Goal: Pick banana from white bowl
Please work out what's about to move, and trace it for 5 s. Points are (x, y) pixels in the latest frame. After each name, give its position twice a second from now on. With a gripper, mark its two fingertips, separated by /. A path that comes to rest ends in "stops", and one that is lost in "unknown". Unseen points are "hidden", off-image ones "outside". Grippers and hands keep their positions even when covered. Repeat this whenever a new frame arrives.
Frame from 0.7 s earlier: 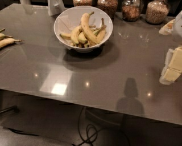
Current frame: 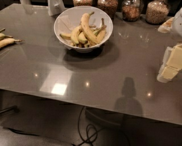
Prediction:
robot gripper: (162, 80)/(159, 30) (137, 66)/(142, 22) (112, 53)/(125, 14) (92, 41)/(111, 7) (82, 33)/(105, 5) (74, 26)/(98, 4) (70, 23)/(95, 5) (71, 27)/(94, 10) (74, 31)/(95, 16) (77, 34)/(96, 20) (78, 33)/(96, 21)

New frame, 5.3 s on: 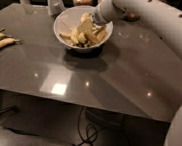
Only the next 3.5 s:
yellow banana: (88, 29) (88, 29) (88, 29) (88, 28) (88, 24) (88, 18) (90, 17) (95, 25)
robot gripper: (78, 31)/(95, 22) (79, 30)/(94, 25) (79, 31)/(92, 27) (80, 32)/(90, 27) (81, 28)/(90, 24) (81, 22)/(91, 18) (83, 21)/(93, 18) (87, 28)/(97, 24)

